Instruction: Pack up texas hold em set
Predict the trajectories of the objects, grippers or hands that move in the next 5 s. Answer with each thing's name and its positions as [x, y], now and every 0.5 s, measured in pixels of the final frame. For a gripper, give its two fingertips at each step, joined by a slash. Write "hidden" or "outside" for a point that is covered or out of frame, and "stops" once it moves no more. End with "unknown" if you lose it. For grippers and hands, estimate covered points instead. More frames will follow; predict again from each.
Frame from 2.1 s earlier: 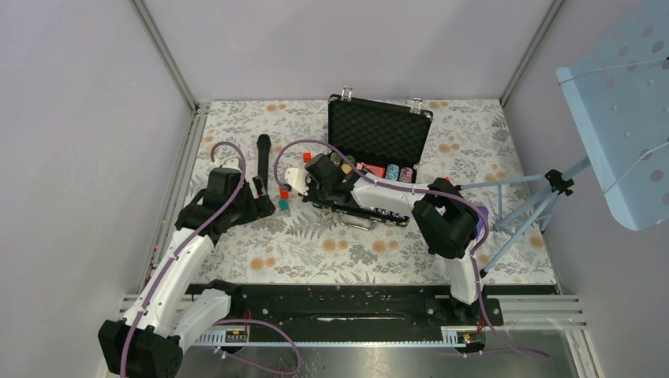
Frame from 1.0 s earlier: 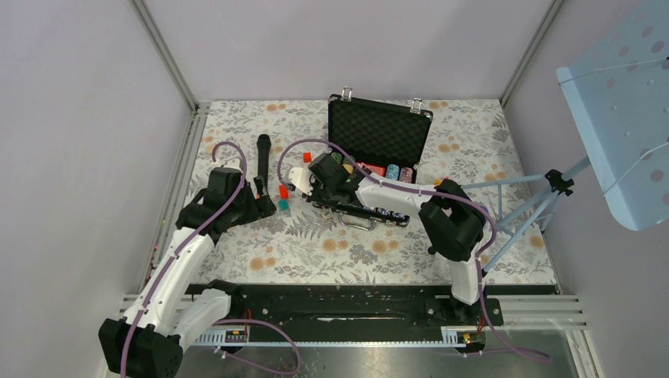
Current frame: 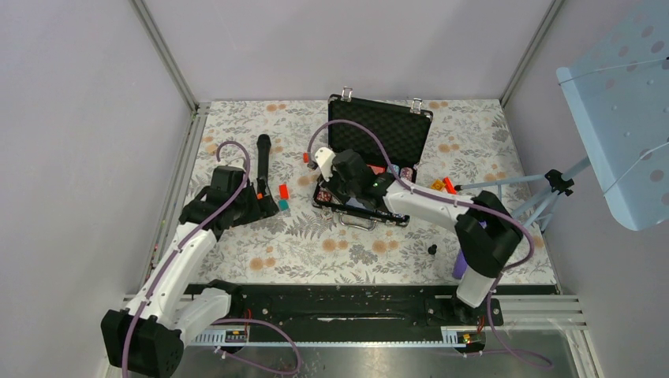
robot's left gripper: [253, 216]/[277, 208] [286, 220]/[309, 215] [307, 212]/[332, 210] [309, 215]/[329, 213] [300, 211]/[320, 208] [301, 214]/[320, 211] [303, 217]/[323, 215] [302, 232]/[321, 231] [300, 218]/[323, 214] stops
robot's right gripper: [331, 190]/[334, 186] [348, 211]/[353, 208] [366, 212]/[372, 209] [373, 220]/[379, 217] [374, 224]/[380, 220] [375, 226]/[381, 222] [376, 227]/[382, 224] [377, 226]/[383, 223] stops

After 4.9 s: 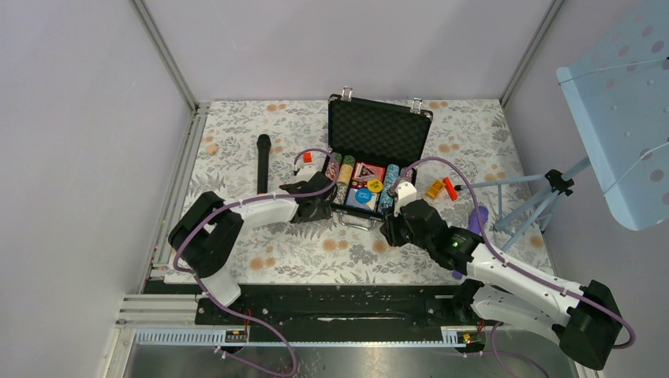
robot's left gripper: [302, 217]/[323, 214] [306, 224]/[325, 222] [303, 231]/[322, 229] [304, 216]/[326, 214] [303, 215]/[323, 215] [304, 216]/[325, 216] [307, 228]/[327, 228] [302, 225]/[326, 226] [311, 214]/[334, 215] [315, 210]/[336, 212] [324, 207]/[336, 208]

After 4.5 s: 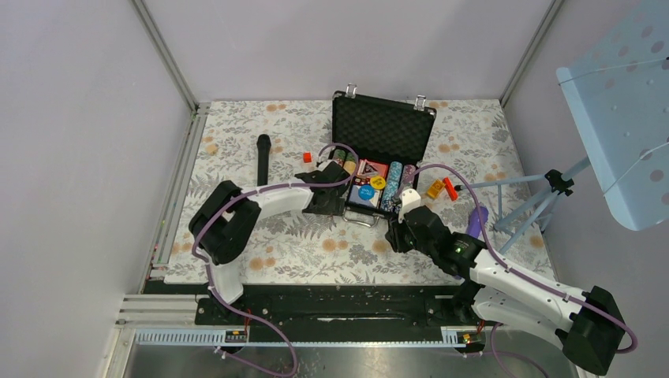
robot's left gripper: [316, 210]/[336, 212] [324, 207]/[336, 208] [325, 214]/[336, 215] [324, 246]/[335, 248] [321, 257]/[336, 259] [315, 257]/[336, 261] [319, 262]/[338, 267] [325, 263]/[338, 266] [326, 262]/[338, 265] [324, 260]/[336, 263] [323, 256]/[342, 261]
robot's right gripper: [386, 235]/[393, 232] [387, 235]/[393, 232] [387, 235]/[393, 232] [386, 236]/[392, 233] [387, 239]/[393, 236] [384, 238]/[404, 231] [390, 239]/[410, 233] [391, 240]/[411, 234] [391, 240]/[410, 234] [390, 241]/[410, 235] [385, 246]/[404, 241]

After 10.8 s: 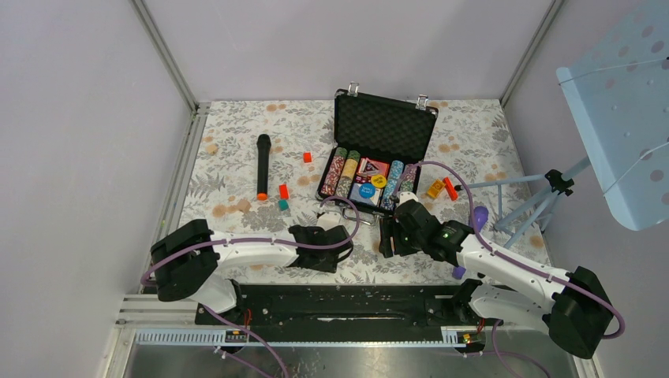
robot's left gripper: [319, 263]/[331, 265] [320, 263]/[331, 265] [319, 262]/[333, 265] [318, 262]/[337, 266] [322, 262]/[334, 265] [324, 261]/[334, 264] [322, 261]/[333, 264] [328, 261]/[347, 265] [334, 267]/[353, 273] stops

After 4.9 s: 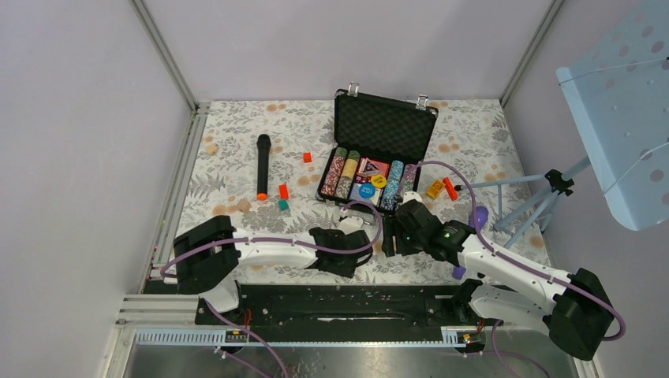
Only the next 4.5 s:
robot's left gripper: [338, 266]/[349, 270] [333, 265]/[351, 270] [336, 265]/[353, 271] [340, 267]/[351, 271] [341, 266]/[351, 270] [340, 265]/[352, 269] [347, 258]/[363, 263] [357, 274]/[374, 282] [359, 276]/[378, 285] [362, 276]/[381, 285]
robot's right gripper: [383, 247]/[402, 244] [383, 247]/[402, 244] [383, 247]/[403, 244] [383, 247]/[403, 244] [383, 247]/[403, 244] [383, 247]/[403, 244] [387, 256]/[406, 256] [385, 260]/[403, 260] [392, 258]/[411, 259] [410, 240]/[429, 246]

